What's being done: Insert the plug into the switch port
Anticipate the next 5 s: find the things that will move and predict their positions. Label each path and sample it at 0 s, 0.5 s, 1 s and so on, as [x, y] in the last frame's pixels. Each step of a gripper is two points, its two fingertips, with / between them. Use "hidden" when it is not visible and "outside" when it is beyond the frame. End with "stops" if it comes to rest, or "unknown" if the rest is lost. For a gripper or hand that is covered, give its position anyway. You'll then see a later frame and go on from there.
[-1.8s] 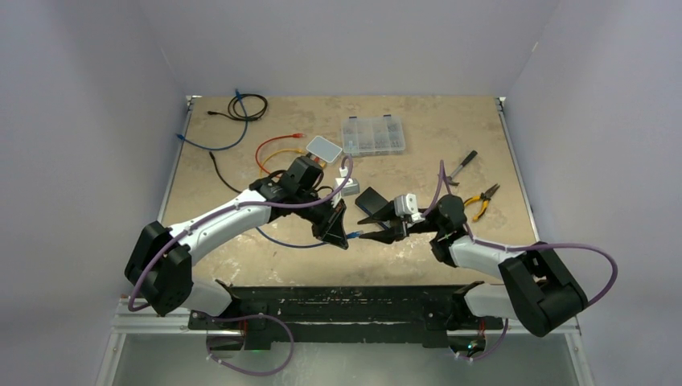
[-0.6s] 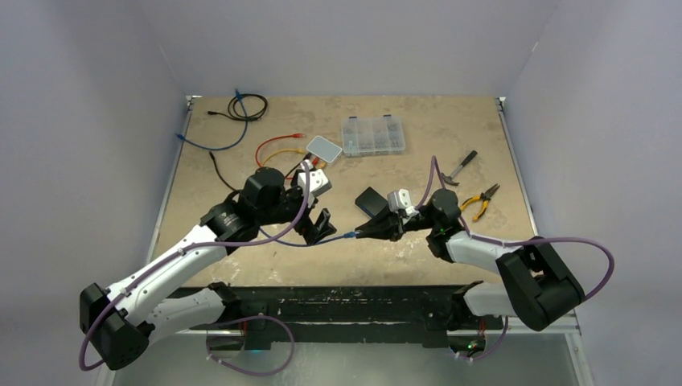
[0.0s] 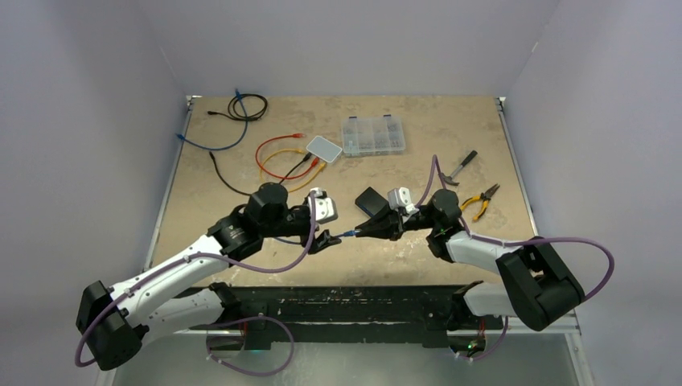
long blue ethernet cable: [286, 241] [286, 239] [286, 238] [285, 234] [280, 231] [281, 233] [287, 233] [294, 231] [300, 230] stops
robot's left gripper: [335, 215]/[340, 239] [345, 226]/[347, 241] [348, 227]/[350, 236] [349, 231]/[350, 234] [338, 219]/[340, 222] [340, 223]/[342, 225] [345, 227]/[347, 230] [351, 217]/[353, 218] [351, 212]/[353, 214] stops
robot's right gripper: [355, 230]/[355, 230] [355, 230]/[355, 229] [355, 229]/[355, 229] [355, 228]/[355, 227] [359, 214]/[364, 196] [375, 177]/[390, 171] [373, 194]/[388, 190] [371, 197]/[383, 193] stops

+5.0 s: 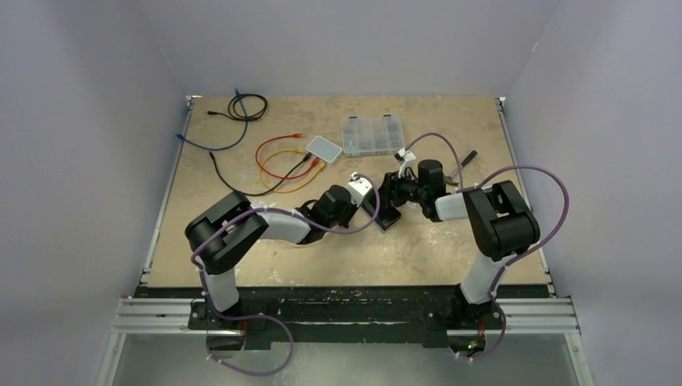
long blue ethernet cable: [300, 230] [293, 232] [287, 232] [284, 231] [280, 232] [279, 234] [283, 235] stops
black network switch: [380, 209] [374, 210] [368, 210] [363, 208] [359, 205] [362, 208] [370, 211] [375, 211] [373, 208] [370, 203] [367, 200]
robot's left gripper: [351, 206]/[353, 208] [347, 206]/[349, 208] [337, 207]/[339, 209] [335, 206]/[337, 209] [332, 203]/[334, 205] [335, 206]/[337, 208] [346, 214]/[348, 217] [348, 216]/[350, 218] [347, 214]/[349, 216] [345, 210]/[347, 211] [342, 205]/[345, 206]
robot's right gripper: [369, 198]/[378, 194] [364, 197]/[372, 193] [357, 202]/[363, 198] [354, 200]/[358, 196] [351, 199]/[353, 193] [353, 203]/[358, 196] [359, 202]/[366, 196] [360, 203]/[368, 198] [356, 200]/[361, 194] [353, 197]/[357, 192] [351, 192]/[355, 187]

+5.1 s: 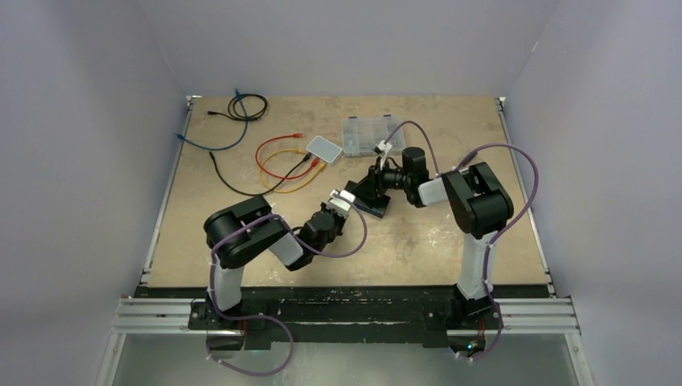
long blue ethernet cable: [288, 234] [289, 242] [286, 250] stops
black network switch: [367, 199] [365, 211] [363, 217] stops
robot's left gripper: [343, 206]/[345, 207] [341, 211]/[346, 215] [331, 218]/[339, 223] [329, 223]/[337, 228] [327, 229]/[332, 232] [333, 227]/[334, 228] stops
robot's right gripper: [351, 193]/[355, 187] [351, 202]/[355, 197] [349, 208]/[353, 203] stops

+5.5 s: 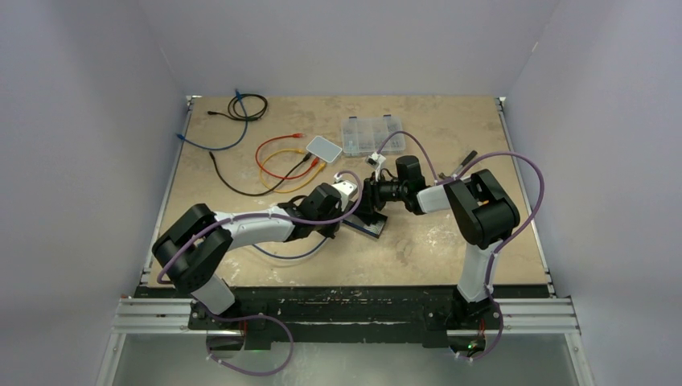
long blue ethernet cable: [288, 251] [288, 251] [289, 251] [290, 248] [288, 245] [285, 243] [281, 240] [278, 239] [276, 245] [275, 254] [275, 256]
black network switch: [363, 219] [363, 219] [363, 218] [363, 217] [360, 217] [357, 214] [354, 212] [351, 208] [351, 214] [352, 223] [353, 226]
robot's left gripper: [336, 227]/[337, 227] [335, 226]/[336, 226] [337, 221]/[338, 222] [337, 218]/[338, 218] [333, 216]/[334, 217] [331, 213]/[332, 213] [327, 210]/[329, 211] [325, 208]/[326, 209] [327, 213]/[328, 213] [330, 197]/[337, 201] [321, 217]/[329, 222]
robot's right gripper: [350, 208]/[354, 204] [350, 208]/[354, 204] [350, 206]/[355, 202] [350, 205]/[354, 201] [347, 206]/[350, 201] [344, 203]/[347, 198] [340, 203]/[342, 197] [337, 201]/[338, 194] [343, 206]/[345, 200] [345, 214]/[347, 210] [345, 215]/[349, 209]

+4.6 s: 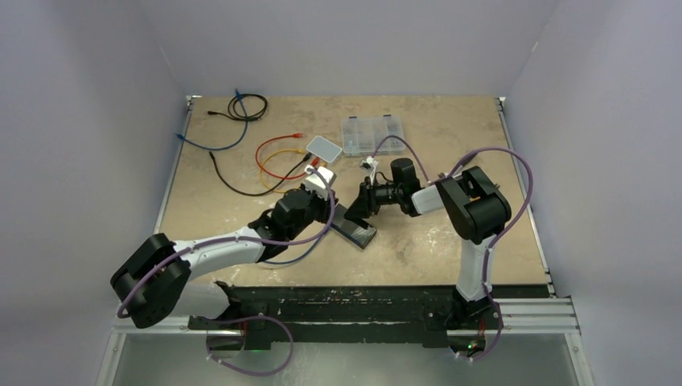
long blue ethernet cable: [275, 256] [275, 256] [275, 256] [275, 255] [276, 255] [273, 249] [274, 244] [276, 238] [279, 232] stops
black network switch: [353, 226] [353, 226] [353, 226] [353, 225] [354, 224] [349, 221] [349, 216] [357, 214] [365, 212] stops
robot's left gripper: [329, 194]/[336, 199] [320, 222]/[328, 227] [318, 232]/[325, 236] [323, 235]/[324, 235] [324, 233]/[324, 234] [318, 225]/[319, 226] [320, 219]/[322, 220] [323, 218]/[324, 219] [338, 211]/[338, 212] [340, 210]/[342, 212] [336, 200]/[344, 207]
robot's right gripper: [345, 215]/[348, 210] [345, 215]/[349, 209] [345, 215]/[349, 209] [345, 215]/[350, 209] [345, 214]/[348, 210] [339, 211]/[341, 205] [339, 207]/[341, 201] [344, 210]/[348, 203] [356, 202]/[370, 194] [375, 181]/[396, 173] [382, 185]/[405, 176]

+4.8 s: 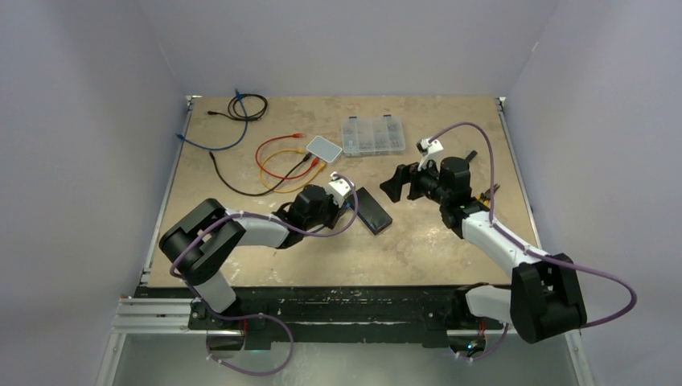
coiled black cable: [243, 108] [243, 108] [243, 108] [243, 108] [243, 108] [244, 108] [245, 107] [238, 103] [232, 85] [246, 78] [299, 143]
short blue ethernet cable: [224, 131] [224, 131] [224, 131] [224, 131] [224, 131] [224, 131] [224, 130] [224, 128] [233, 132] [256, 139] [262, 140]
robot's left gripper: [340, 206]/[344, 210] [303, 167]/[321, 175] [248, 150]/[265, 144] [215, 127]/[226, 117] [214, 132]/[223, 122] [229, 116]/[232, 110] [227, 118]/[227, 117] [211, 103]/[211, 102] [208, 87]/[208, 86] [217, 68]/[217, 68] [284, 124]/[285, 125]
robot's right gripper: [381, 185]/[403, 176] [388, 180]/[412, 169] [396, 183]/[422, 173] [396, 186]/[421, 177] [395, 188]/[420, 179] [394, 189]/[419, 181] [395, 188]/[420, 181] [395, 190]/[420, 182] [397, 191]/[422, 180] [397, 194]/[421, 182] [388, 202]/[408, 185]

